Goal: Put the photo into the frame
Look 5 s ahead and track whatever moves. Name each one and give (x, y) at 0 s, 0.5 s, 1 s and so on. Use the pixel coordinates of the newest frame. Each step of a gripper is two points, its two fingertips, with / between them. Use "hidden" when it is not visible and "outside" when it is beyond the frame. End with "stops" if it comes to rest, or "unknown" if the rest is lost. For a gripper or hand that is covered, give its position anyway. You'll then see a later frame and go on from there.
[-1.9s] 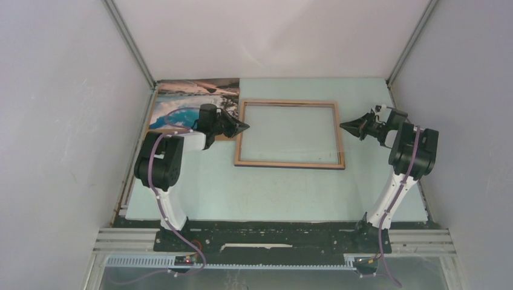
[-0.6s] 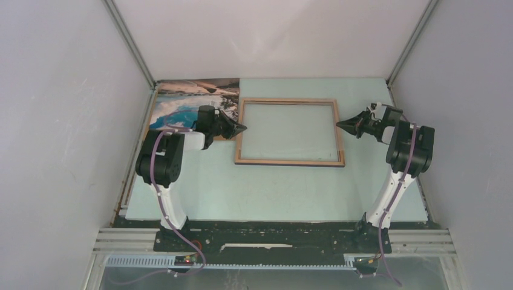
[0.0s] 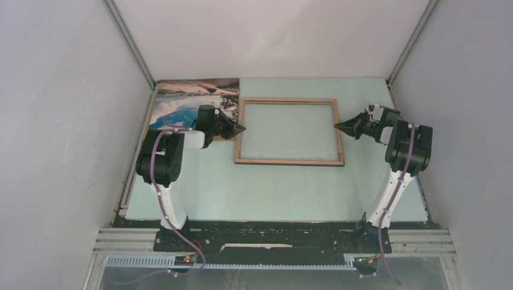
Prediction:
wooden picture frame: (289, 131) (289, 131) (289, 130) (289, 130) (289, 130) (289, 130) (298, 135) (306, 140) stops
clear pane: (289, 130) (289, 130) (289, 130) (289, 130) (289, 130) (289, 130) (298, 135) (306, 140) stops
robot's left gripper: (244, 128)/(244, 128) (240, 133)/(243, 129) (219, 130)/(230, 120) (226, 137)/(241, 129) (226, 141)/(242, 134) (234, 145)/(250, 139) (246, 147)/(262, 142) (255, 156)/(272, 151) (234, 138)/(252, 131) (198, 133)/(208, 116) (205, 136)/(208, 117)
robot's right gripper: (336, 125)/(336, 125) (335, 125)/(335, 125) (334, 126)/(334, 127) (346, 117)/(352, 122) (341, 137)/(349, 143) (341, 138)/(350, 146) (343, 146)/(350, 155) (358, 151)/(365, 162) (358, 145)/(366, 156) (293, 126)/(299, 133) (239, 112)/(245, 118)

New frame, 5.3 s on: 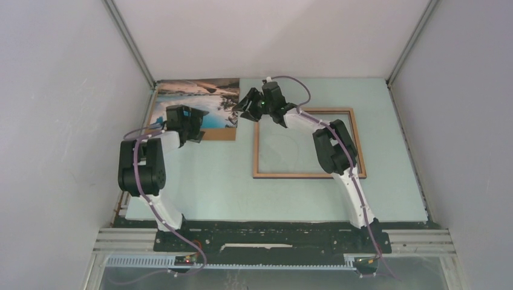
robot's left gripper: (204, 131)/(207, 113) (203, 137)/(206, 118) (202, 138)/(204, 119) (200, 138)/(203, 119) (199, 140)/(203, 120) (199, 143)/(206, 124) (193, 111)/(200, 96) (200, 123)/(205, 106) (196, 134)/(202, 116) (193, 147)/(202, 129) (195, 140)/(206, 124)
robot's right gripper: (234, 109)/(241, 115) (233, 121)/(240, 126) (232, 122)/(237, 126) (233, 123)/(235, 124) (232, 126)/(232, 126) (237, 129)/(237, 129) (235, 121)/(240, 124) (240, 123)/(244, 125) (240, 126)/(245, 129) (230, 123)/(235, 125) (226, 129)/(230, 130)

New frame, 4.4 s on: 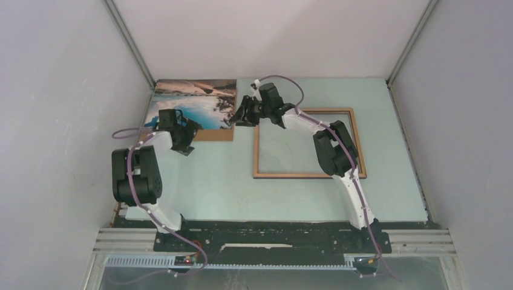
robot's left gripper: (193, 147)/(201, 129) (195, 139)/(205, 123) (196, 137)/(207, 121) (201, 149)/(206, 130) (199, 134)/(205, 116) (204, 125)/(214, 109) (203, 133)/(212, 116) (206, 134)/(212, 116) (210, 137)/(215, 118) (213, 154)/(223, 137) (196, 153)/(200, 134)
robot's right gripper: (230, 121)/(236, 124) (227, 128)/(231, 129) (227, 141)/(231, 142) (234, 152)/(239, 154) (238, 128)/(246, 131) (233, 122)/(239, 126) (230, 132)/(236, 136) (229, 133)/(231, 136) (229, 137)/(229, 137) (232, 148)/(234, 149) (240, 144)/(242, 145)

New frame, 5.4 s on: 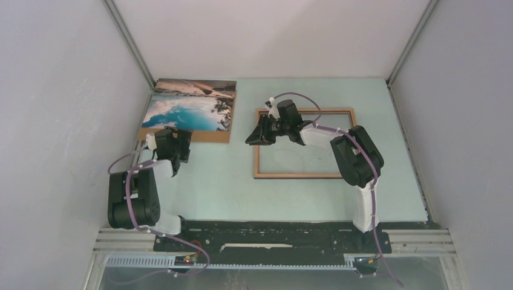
brown backing board: (188, 115) (188, 115) (188, 115) (188, 115) (188, 115) (188, 115) (188, 115) (189, 115) (193, 119) (197, 122) (197, 122)
robot's left gripper: (188, 149)/(191, 130) (158, 131)/(172, 115) (132, 124)/(152, 116) (126, 119)/(147, 115) (133, 119)/(153, 115) (136, 124)/(153, 121) (141, 124)/(156, 120) (143, 127)/(156, 122) (150, 141)/(164, 135) (168, 161)/(183, 152) (170, 132)/(182, 118)
robot's right gripper: (246, 142)/(249, 143) (235, 142)/(241, 143) (244, 149)/(249, 151) (244, 146)/(248, 148) (244, 143)/(247, 146) (244, 143)/(247, 146) (244, 144)/(247, 147) (244, 143)/(247, 146) (244, 145)/(247, 148) (244, 145)/(247, 148) (241, 134)/(248, 136)

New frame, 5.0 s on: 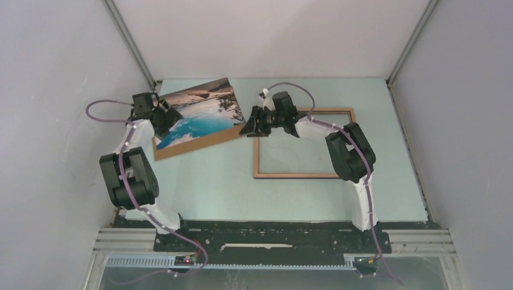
landscape photo: (195, 113) (195, 113) (195, 113) (195, 113) (194, 113) (193, 112) (193, 112) (193, 111) (223, 102) (279, 84) (350, 80)
robot's left gripper: (170, 132)/(182, 118) (160, 124)/(172, 108) (173, 125)/(185, 111) (179, 126)/(189, 111) (181, 130)/(190, 114) (181, 130)/(190, 114) (181, 130)/(190, 114) (181, 129)/(190, 113) (183, 109)/(196, 94) (185, 110)/(199, 97) (196, 118)/(208, 106)
robot's right gripper: (241, 133)/(247, 135) (239, 107)/(247, 109) (238, 110)/(248, 112) (238, 117)/(248, 119) (238, 118)/(246, 120) (238, 114)/(243, 117) (236, 112)/(239, 114) (236, 113)/(236, 113) (238, 99)/(238, 99) (290, 74)/(290, 74) (372, 85)/(372, 85)

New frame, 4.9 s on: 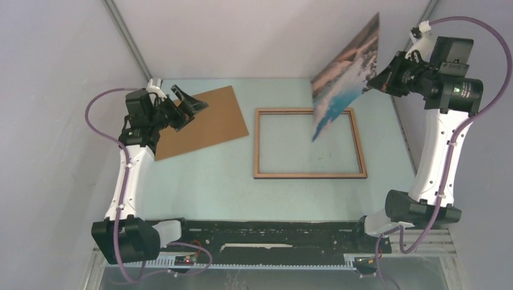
landscape photo: (345, 79) (379, 92) (326, 101) (306, 118) (295, 137) (294, 140) (293, 140) (293, 140) (294, 141) (303, 140) (309, 140)
robot's left gripper: (194, 117)/(207, 105) (200, 124)/(212, 112) (202, 126)/(213, 114) (217, 151)/(219, 133) (242, 153)/(242, 137) (255, 146)/(256, 135) (257, 145)/(258, 142) (256, 146)/(256, 146) (255, 141)/(255, 141) (260, 139)/(260, 139) (268, 138)/(268, 138)
robot's right gripper: (368, 84)/(368, 84) (347, 91)/(347, 91) (303, 113)/(303, 113) (278, 148)/(278, 148) (272, 162)/(272, 162) (270, 161)/(270, 161) (271, 162)/(271, 162) (268, 166)/(273, 161) (285, 147)/(304, 137) (313, 152)/(333, 147) (313, 151)/(333, 147)

